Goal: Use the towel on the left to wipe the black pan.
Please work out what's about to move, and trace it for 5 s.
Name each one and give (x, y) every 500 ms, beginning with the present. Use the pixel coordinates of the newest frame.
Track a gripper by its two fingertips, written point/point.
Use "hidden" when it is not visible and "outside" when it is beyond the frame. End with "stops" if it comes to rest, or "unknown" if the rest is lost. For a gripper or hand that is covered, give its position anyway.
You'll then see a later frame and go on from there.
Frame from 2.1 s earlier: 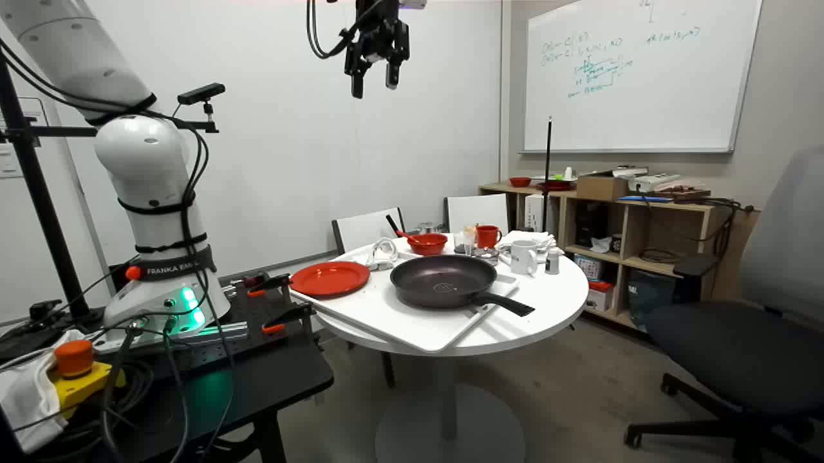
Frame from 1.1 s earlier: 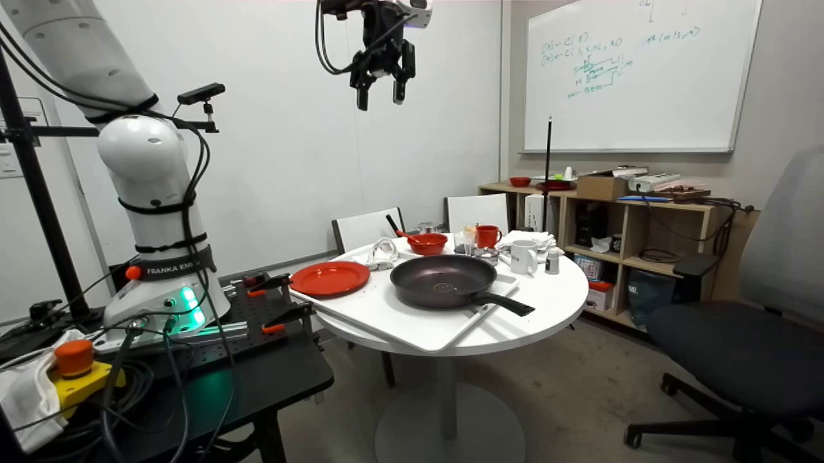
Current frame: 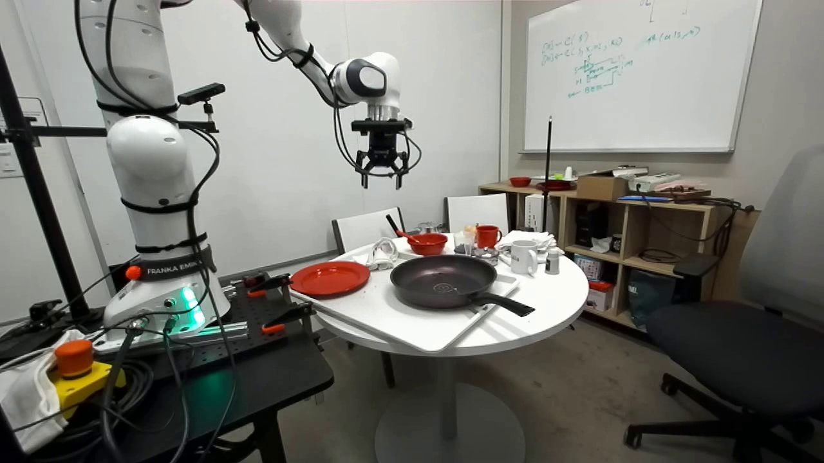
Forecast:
gripper: (398, 189)/(368, 189) (386, 218)/(359, 216) (376, 241)/(350, 238) (377, 241)/(350, 238) (377, 241)/(352, 240) (381, 245)/(357, 246) (388, 243)/(365, 246) (386, 254)/(363, 256) (386, 252)/(367, 255) (379, 255)/(374, 256) (380, 244)/(376, 245)

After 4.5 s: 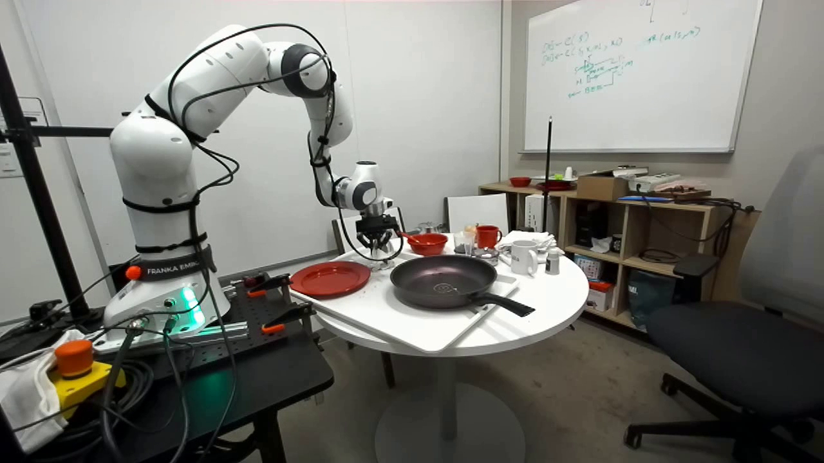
white towel: (381, 253) (391, 240) (400, 227) (411, 221) (425, 229) (436, 234) (441, 236) (447, 245) (451, 258) (472, 258) (472, 268)
gripper: (379, 255)/(374, 256) (380, 242)/(377, 243) (391, 215)/(388, 217) (413, 214)/(409, 215) (426, 221)/(422, 220) (434, 233)/(430, 231) (433, 233)/(430, 231) (445, 244)/(441, 242) (452, 258)/(448, 257) (472, 257)/(469, 257) (473, 274)/(469, 273)

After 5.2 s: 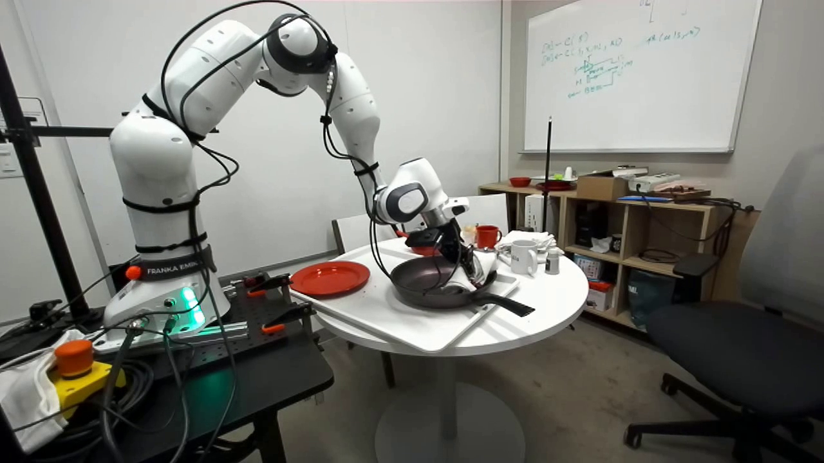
white towel: (471, 269) (460, 271) (452, 271) (443, 269) (433, 267) (425, 264) (419, 254) (406, 240) (418, 218) (438, 214) (453, 235)
gripper: (470, 274)/(466, 274) (458, 272)/(454, 272) (452, 273)/(448, 273) (444, 272)/(441, 272) (428, 269)/(425, 269) (418, 264)/(414, 264) (413, 257)/(410, 256) (402, 241)/(399, 241) (405, 217)/(401, 217) (449, 199)/(445, 198) (471, 230)/(467, 230)

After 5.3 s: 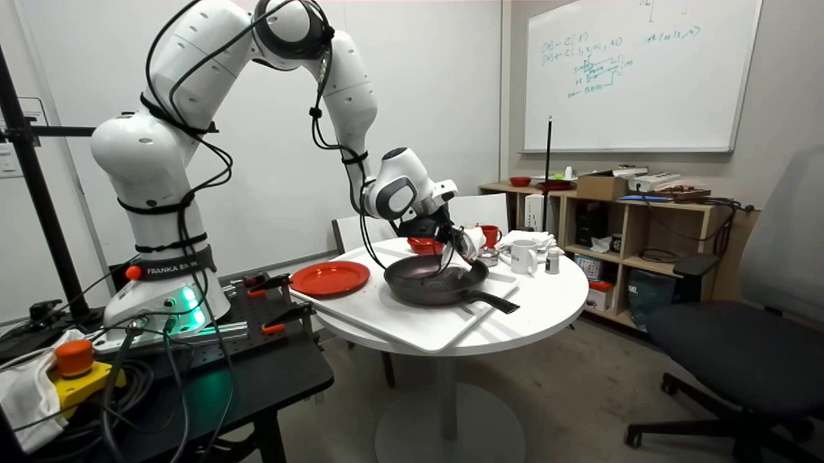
white towel: (464, 248) (455, 254) (450, 257) (449, 257) (446, 260) (443, 263) (439, 263) (433, 260) (428, 257) stops
gripper: (460, 251)/(456, 251) (446, 262)/(442, 262) (444, 263)/(440, 262) (448, 262)/(444, 261) (447, 260)/(444, 260) (442, 266)/(439, 265) (436, 267)/(433, 266) (429, 262)/(425, 261) (423, 256)/(420, 254) stops

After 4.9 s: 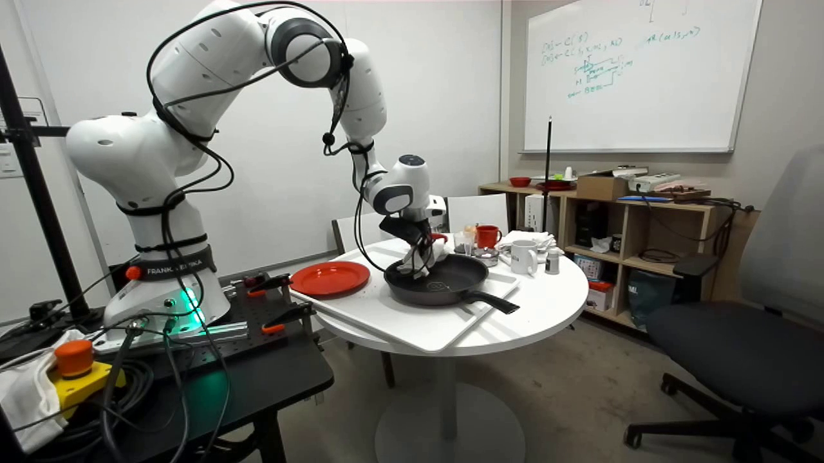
white towel: (424, 257) (424, 257) (424, 257) (424, 257) (421, 256) (400, 247) (386, 243) (395, 225) (412, 209) (447, 215) (459, 241)
gripper: (421, 256)/(417, 254) (421, 256)/(417, 254) (421, 256)/(417, 254) (421, 256)/(417, 254) (421, 256)/(417, 254) (393, 248)/(389, 246) (380, 247)/(375, 246) (384, 231)/(380, 229) (415, 199)/(411, 198) (452, 210)/(448, 209) (461, 239)/(457, 239)

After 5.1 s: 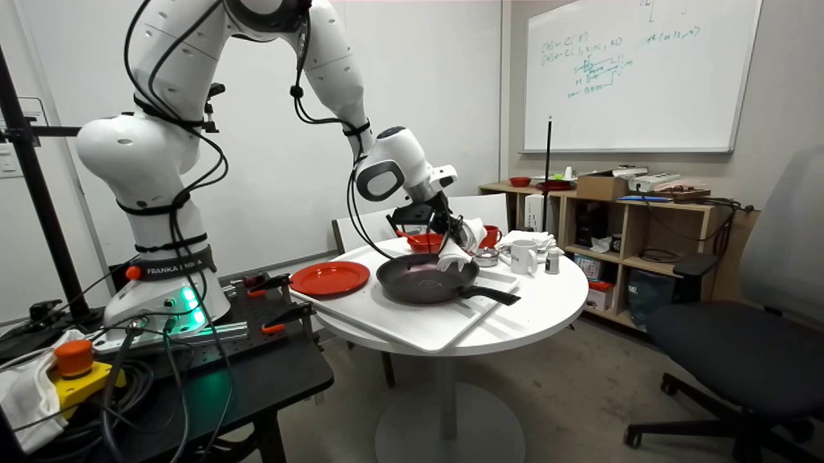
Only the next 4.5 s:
white towel: (461, 244) (439, 254) (439, 257) (435, 266) (429, 270) (423, 270) (410, 268) (396, 267) (387, 260) (378, 252)
gripper: (459, 243)/(455, 243) (438, 257)/(434, 257) (439, 258)/(435, 258) (433, 272)/(429, 272) (425, 274)/(422, 274) (419, 273)/(415, 273) (404, 270)/(400, 270) (393, 271)/(389, 270) (386, 265)/(382, 264) (376, 249)/(372, 247)

